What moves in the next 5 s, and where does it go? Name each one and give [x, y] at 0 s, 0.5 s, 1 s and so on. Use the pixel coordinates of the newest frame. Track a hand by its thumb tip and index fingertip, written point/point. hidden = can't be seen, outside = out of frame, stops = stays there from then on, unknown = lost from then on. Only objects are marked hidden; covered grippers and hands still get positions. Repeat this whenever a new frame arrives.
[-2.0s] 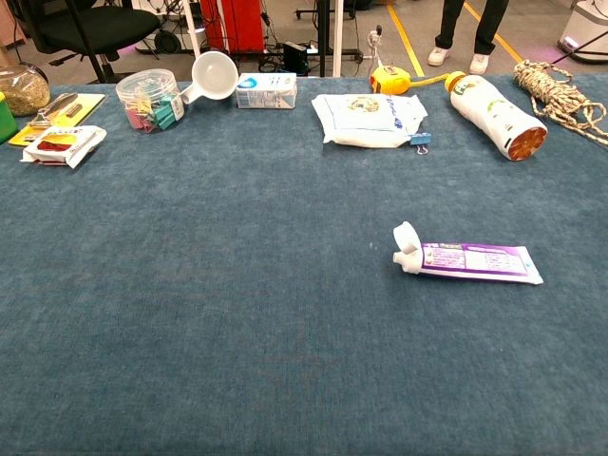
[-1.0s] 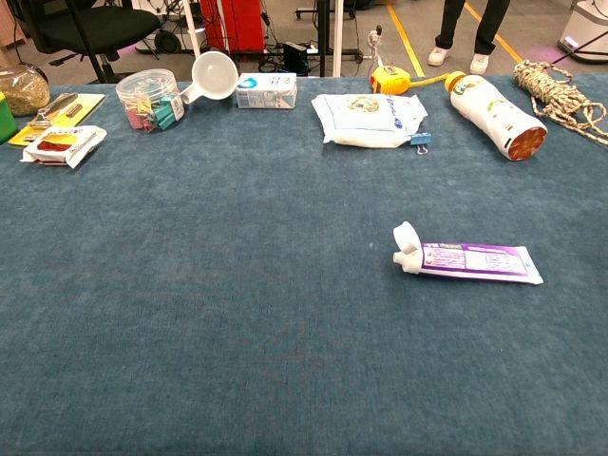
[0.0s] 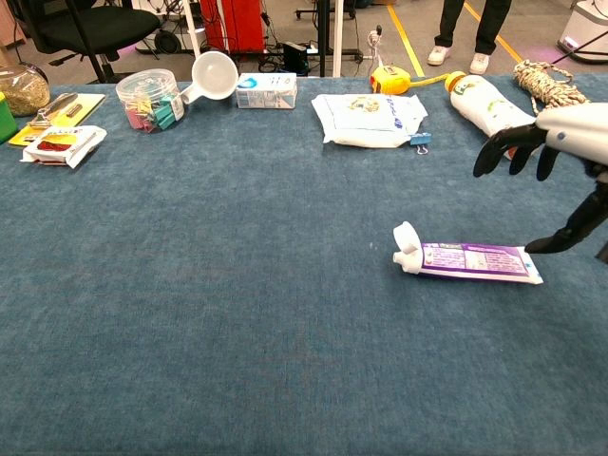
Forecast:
purple and white toothpaste tube: [465, 260] [465, 260] [465, 260] [459, 256] [458, 256] [459, 254] [461, 249] [469, 245] [467, 238] [485, 237] [480, 223]
right robot hand: [526, 249]/[477, 174] [494, 273]/[453, 204] [492, 279]/[451, 214] [493, 270]/[454, 207] [479, 277]/[446, 226] [466, 273]/[439, 234] [464, 266]/[441, 235] [473, 263]/[451, 232] [467, 257]/[450, 224] [470, 249]/[465, 219] [465, 236]/[461, 206]

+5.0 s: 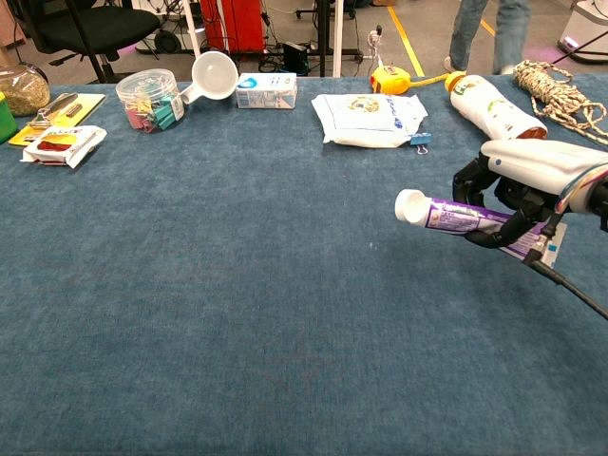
purple and white toothpaste tube: [480, 223] [455, 200] [449, 189] [432, 181] [404, 173] [391, 168] [399, 167] [399, 165] [395, 159] [394, 169] [377, 159]
left robot hand: outside outside [175, 137]/[213, 61] [258, 145]/[279, 90] [312, 149]/[318, 108] [335, 145]/[334, 110] [323, 134]/[321, 100] [313, 127]/[311, 96] [313, 120]/[312, 93] [330, 24]/[321, 66] [357, 0]/[353, 66]
right robot hand: [465, 236]/[461, 206] [442, 213]/[437, 182] [436, 201]/[431, 169] [419, 193]/[416, 160] [392, 187]/[389, 151] [380, 183]/[378, 147] [389, 183]/[388, 147] [390, 178]/[389, 141] [380, 171]/[381, 133] [381, 180]/[382, 142] [363, 170]/[368, 132]

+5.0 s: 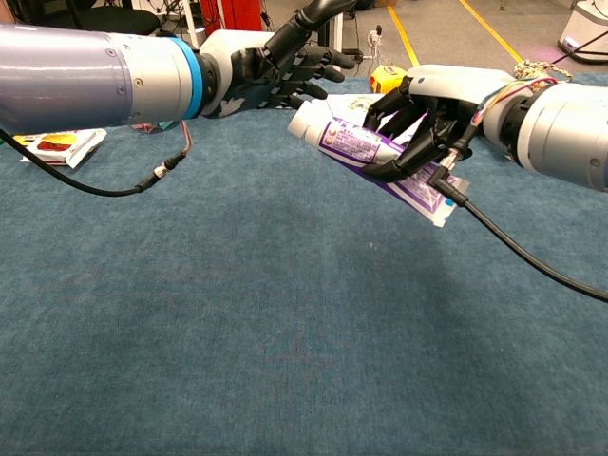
purple and white toothpaste tube: [377, 159] [361, 152] [357, 150] [359, 143] [371, 146] [405, 179] [426, 178] [451, 164] [434, 176] [376, 213] [369, 204]
left robot hand: [357, 0]/[353, 66] [367, 0]/[368, 73] [359, 0]/[369, 77] [342, 0]/[372, 66] [319, 0]/[360, 55] [263, 0]/[320, 16] [213, 0]/[272, 8] [140, 0]/[201, 7] [67, 0]/[129, 9] [57, 0]/[116, 14] outside
right robot hand: [363, 170]/[368, 132] [345, 162]/[351, 124] [338, 160]/[344, 123] [334, 146]/[344, 112] [345, 147]/[357, 114] [379, 181]/[385, 151] [404, 183]/[393, 152] [441, 176]/[395, 135] [455, 192]/[402, 133] [456, 214]/[403, 118] [494, 167]/[457, 72]

